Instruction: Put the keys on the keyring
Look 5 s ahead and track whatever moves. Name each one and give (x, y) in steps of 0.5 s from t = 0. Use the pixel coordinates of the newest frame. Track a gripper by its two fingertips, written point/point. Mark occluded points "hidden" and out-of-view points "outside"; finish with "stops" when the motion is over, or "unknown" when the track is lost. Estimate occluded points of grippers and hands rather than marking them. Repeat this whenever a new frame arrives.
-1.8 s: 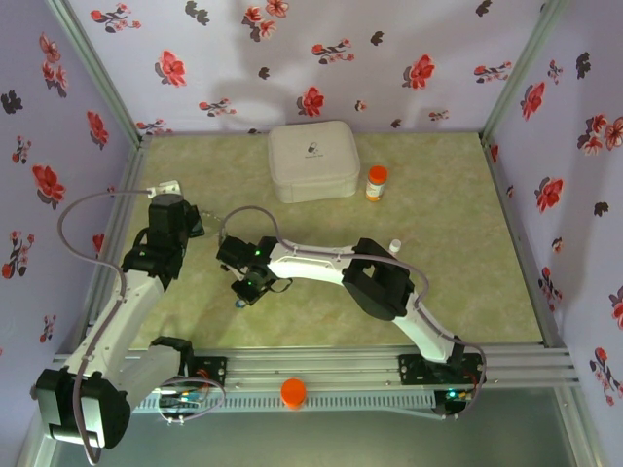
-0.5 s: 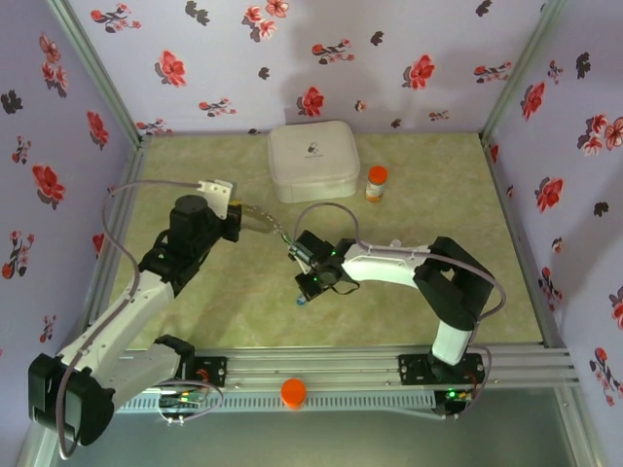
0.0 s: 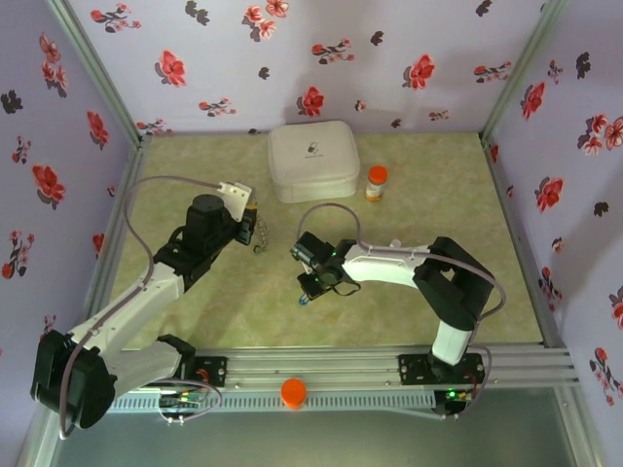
large metal keyring with small rings: (260, 228) (264, 232) (265, 228) (266, 225) (269, 228) (277, 238) (303, 257) (316, 261) stops
key with blue tag: (304, 300) (307, 301) (307, 301) (307, 301) (309, 294) (320, 266) (331, 251) (323, 253) (322, 250) (319, 247) (318, 247)
key with green tag: (258, 249) (274, 258) (278, 252) (281, 245) (287, 251) (282, 267) (307, 292) (319, 302) (323, 301) (312, 302) (324, 300)
robot's left gripper: (254, 207)/(254, 207) (254, 207)/(254, 207) (254, 207)/(254, 207) (255, 207)/(255, 207) (255, 208)/(255, 208) (271, 213)/(271, 213) (301, 239)/(301, 239) (313, 248)/(313, 248) stops
robot's right gripper: (311, 288)/(313, 286) (315, 290)/(318, 289) (314, 289)/(316, 287) (314, 288)/(315, 288) (313, 283)/(313, 283) (329, 252)/(329, 252) (337, 243)/(337, 242) (328, 246)/(329, 246) (326, 246)/(326, 246) stops

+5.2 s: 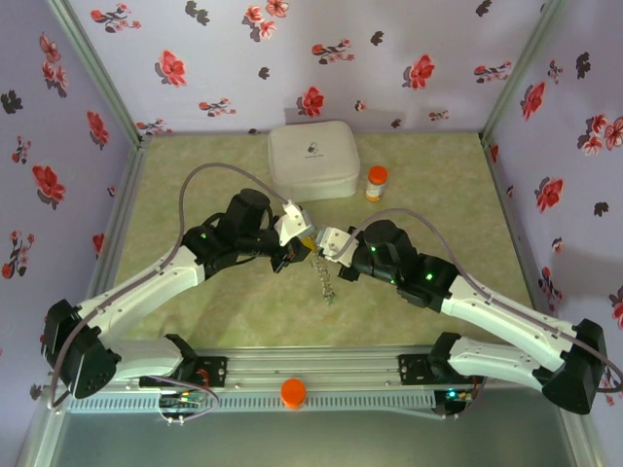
key with green tag: (329, 299) (322, 296) (320, 299) (311, 302) (309, 297) (310, 296) (307, 301) (313, 306) (320, 311) (316, 306) (311, 307)
robot's left gripper: (315, 248)/(315, 248) (315, 247)/(315, 247) (314, 247)/(314, 247) (314, 248)/(314, 248) (315, 246)/(315, 246) (314, 244)/(314, 244) (315, 247)/(315, 247) (317, 255)/(317, 255) (319, 256)/(319, 256) (318, 257)/(318, 257) (308, 255)/(309, 272)
robot's right gripper: (323, 245)/(323, 245) (323, 246)/(324, 245) (323, 246)/(323, 246) (321, 248)/(321, 248) (320, 251)/(320, 251) (317, 253)/(319, 249) (328, 253)/(331, 246) (325, 256)/(327, 250) (322, 258)/(324, 253) (320, 258)/(320, 258) (325, 260)/(325, 260)

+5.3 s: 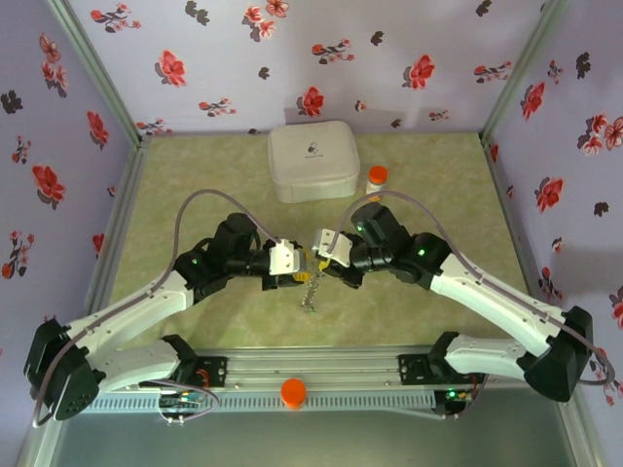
key with green tag: (309, 307) (320, 317) (317, 320) (310, 314) (310, 314) (311, 314) (312, 315) (312, 317) stops
robot's right gripper: (321, 265)/(321, 265) (318, 267)/(318, 267) (319, 271)/(319, 266) (319, 266)/(321, 260) (320, 265)/(321, 258) (318, 266)/(319, 261) (318, 265)/(320, 261) (320, 266)/(320, 266) (320, 264)/(320, 264) (321, 265)/(322, 258) (330, 271)/(333, 262)

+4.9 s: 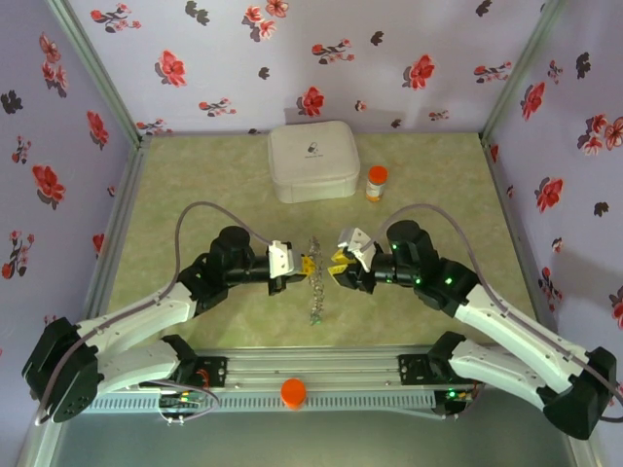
robot's right gripper: (330, 269)/(334, 259) (326, 271)/(329, 263) (325, 271)/(328, 263) (326, 267)/(327, 261) (325, 265)/(325, 265) (321, 267)/(322, 265) (322, 268)/(324, 262) (319, 268)/(320, 263) stops

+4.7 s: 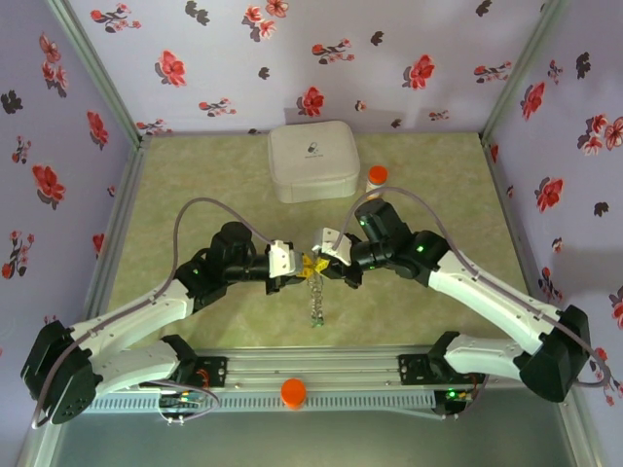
key with green tag: (317, 322) (330, 316) (322, 314) (300, 318) (313, 325) (318, 322) (320, 318) (312, 313) (319, 315) (311, 314) (313, 320)
robot's right gripper: (317, 268)/(317, 268) (320, 267)/(321, 260) (319, 263)/(320, 261) (321, 265)/(321, 265) (319, 269)/(319, 269) (326, 271)/(327, 262) (326, 269)/(327, 267) (325, 266)/(325, 266) (326, 268)/(327, 260) (320, 265)/(320, 264) (322, 270)/(322, 270)

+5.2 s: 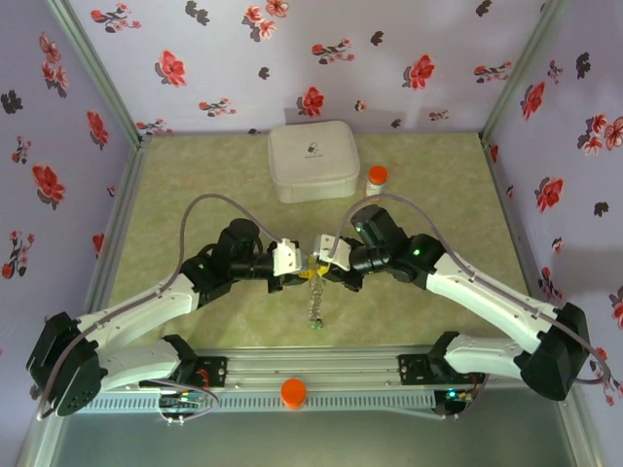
key with green tag: (316, 324) (319, 321) (320, 319) (322, 317) (312, 315) (300, 312) (311, 313) (326, 316) (327, 313) (311, 312) (311, 311)

